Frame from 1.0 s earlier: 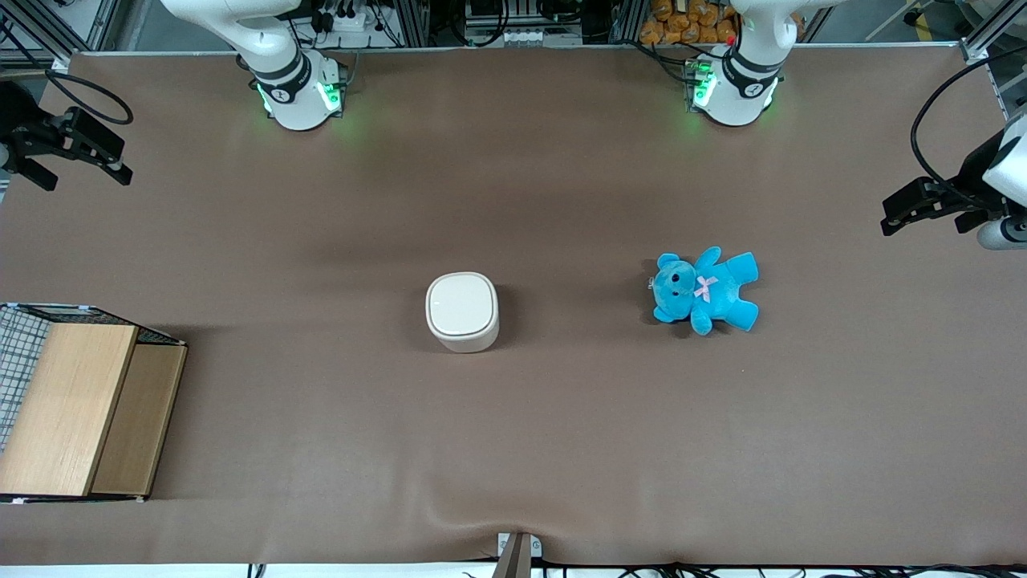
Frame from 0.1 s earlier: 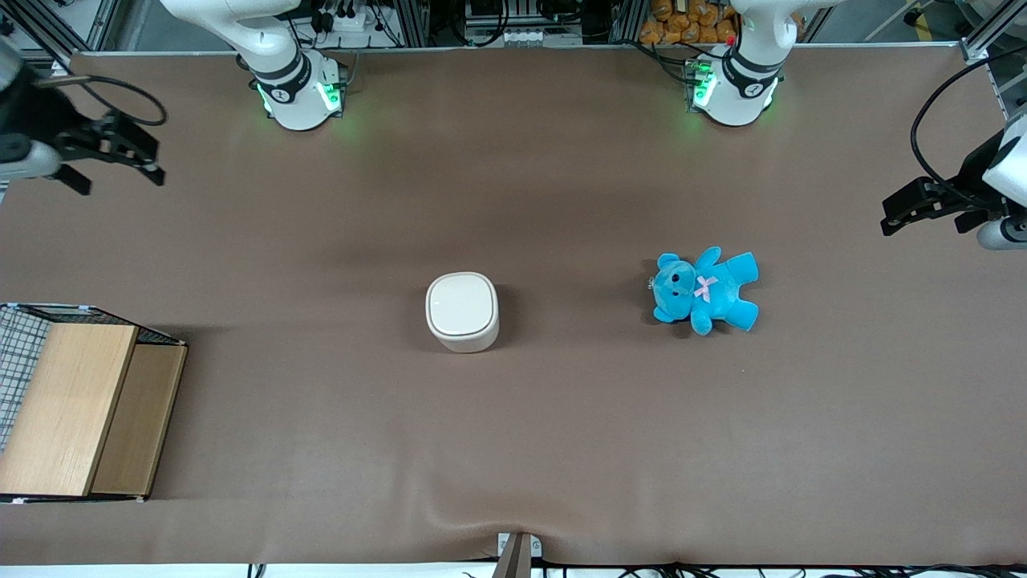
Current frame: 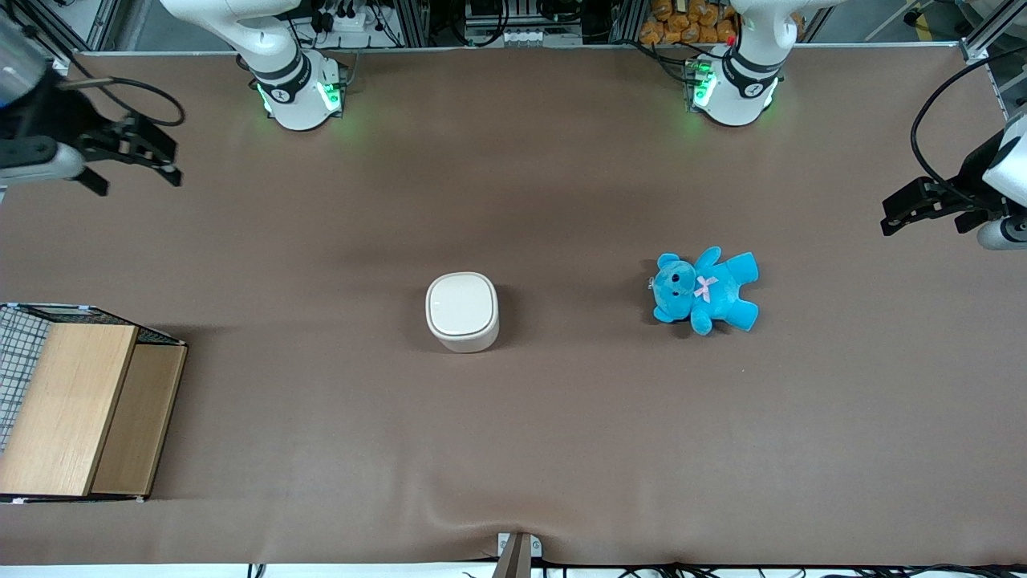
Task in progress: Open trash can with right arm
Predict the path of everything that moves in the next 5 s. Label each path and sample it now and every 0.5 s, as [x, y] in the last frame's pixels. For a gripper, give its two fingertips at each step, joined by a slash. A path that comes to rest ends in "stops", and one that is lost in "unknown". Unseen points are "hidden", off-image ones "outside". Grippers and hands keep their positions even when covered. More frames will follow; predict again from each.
gripper: [108, 191]/[175, 181] [222, 210]/[265, 205] [353, 245]/[353, 245] [422, 283]/[422, 283] [436, 303]/[436, 303] [437, 310]/[437, 310] [432, 311]/[433, 311] [433, 312]/[434, 312] [434, 314]/[434, 314] [434, 314]/[434, 314] [413, 307]/[416, 306]

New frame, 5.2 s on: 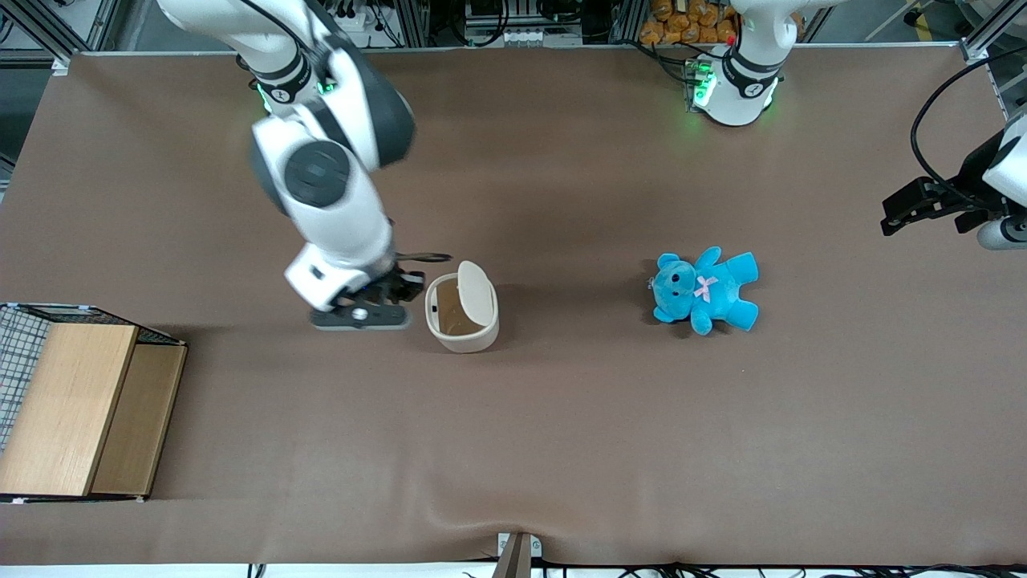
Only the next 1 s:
gripper: [381, 304]/[395, 304] [227, 258]/[290, 255] [103, 206]/[174, 210]

